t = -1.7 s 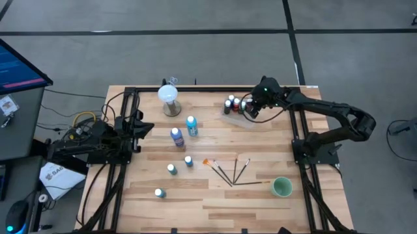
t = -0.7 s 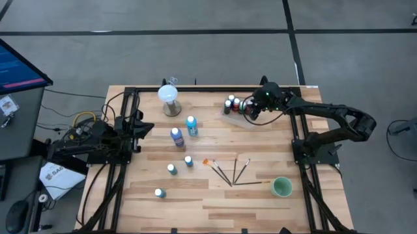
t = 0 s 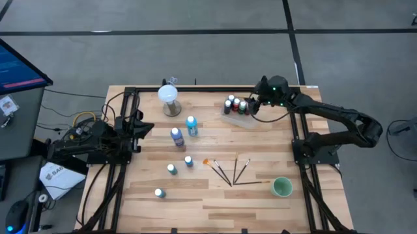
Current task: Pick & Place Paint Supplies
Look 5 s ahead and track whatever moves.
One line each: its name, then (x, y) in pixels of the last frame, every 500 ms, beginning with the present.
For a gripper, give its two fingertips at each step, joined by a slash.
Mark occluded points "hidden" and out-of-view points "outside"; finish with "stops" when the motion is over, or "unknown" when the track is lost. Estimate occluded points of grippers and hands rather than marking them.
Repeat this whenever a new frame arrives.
large turquoise paint bottle: (192, 126) (192, 126) (192, 126) (192, 126) (192, 125) (193, 124) (209, 116) (229, 107) (231, 107) (228, 110) (227, 109)
right gripper: (250, 91)/(244, 99) (216, 101)/(214, 112) (191, 111)/(190, 122) (186, 113)/(185, 124) (187, 113)/(186, 122) (189, 114)/(187, 121) (208, 106)/(205, 112) (231, 97)/(226, 102) (232, 98)/(228, 103) (228, 101)/(224, 106) (227, 99)/(223, 105)

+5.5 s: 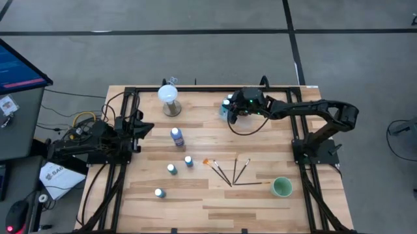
right gripper: (226, 99)/(222, 106) (225, 98)/(221, 106) (234, 99)/(231, 105) (233, 111)/(232, 114) (229, 113)/(227, 116) (227, 114)/(225, 116) (227, 107)/(223, 113) (194, 123)/(193, 135) (180, 125)/(180, 137) (172, 127)/(172, 138) (173, 127)/(172, 135)

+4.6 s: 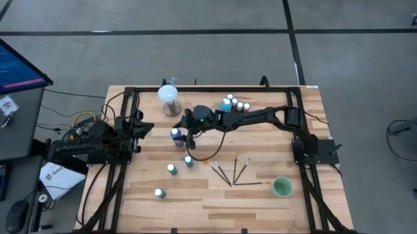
large purple paint bottle: (177, 137) (177, 137) (177, 136) (202, 126) (227, 116) (240, 110) (235, 111) (233, 112) (235, 111) (238, 112) (242, 113)
right gripper: (172, 127)/(172, 138) (173, 127)/(172, 135) (173, 126)/(173, 133) (200, 115)/(198, 122) (227, 104)/(224, 112) (240, 99)/(236, 106) (237, 100)/(233, 106) (234, 102)/(230, 108) (234, 101)/(230, 105) (241, 102)/(237, 107) (251, 105)/(247, 111)

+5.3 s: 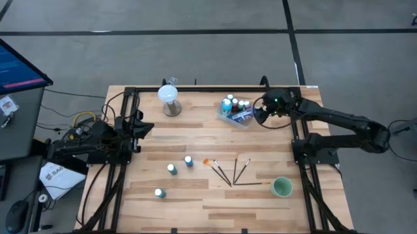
right gripper: (257, 107)/(253, 114) (261, 106)/(256, 112) (260, 106)/(256, 111) (259, 107)/(255, 111) (258, 107)/(254, 111) (258, 105)/(254, 109) (257, 104)/(253, 108) (254, 104)/(250, 109) (250, 103)/(247, 110) (246, 103)/(243, 109) (241, 102)/(238, 109)

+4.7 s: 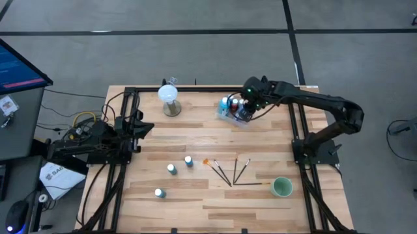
small blue paint bottle: (189, 161) (189, 161) (189, 161) (189, 161) (189, 161) (189, 161) (189, 161) (189, 161) (193, 155) (216, 127) (250, 110)
right gripper: (244, 103)/(240, 109) (240, 102)/(237, 109) (239, 100)/(236, 112) (225, 110)/(223, 123) (208, 123)/(207, 136) (190, 141)/(191, 154) (182, 150)/(183, 161) (183, 152)/(184, 161) (188, 148)/(189, 156) (214, 121)/(213, 128) (252, 104)/(247, 109)

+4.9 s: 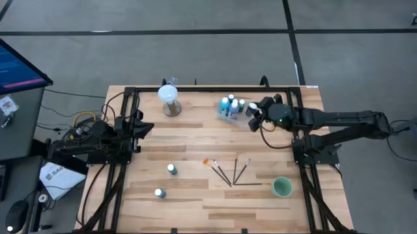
small blue paint bottle: (251, 110) (247, 110) (244, 111) stops
right gripper: (252, 103)/(248, 109) (249, 104)/(244, 110) (246, 105)/(240, 110) (243, 105)/(238, 111) (243, 104)/(236, 112) (243, 100)/(236, 110) (222, 116)/(219, 129) (184, 149)/(185, 162) (168, 162)/(171, 175) stops

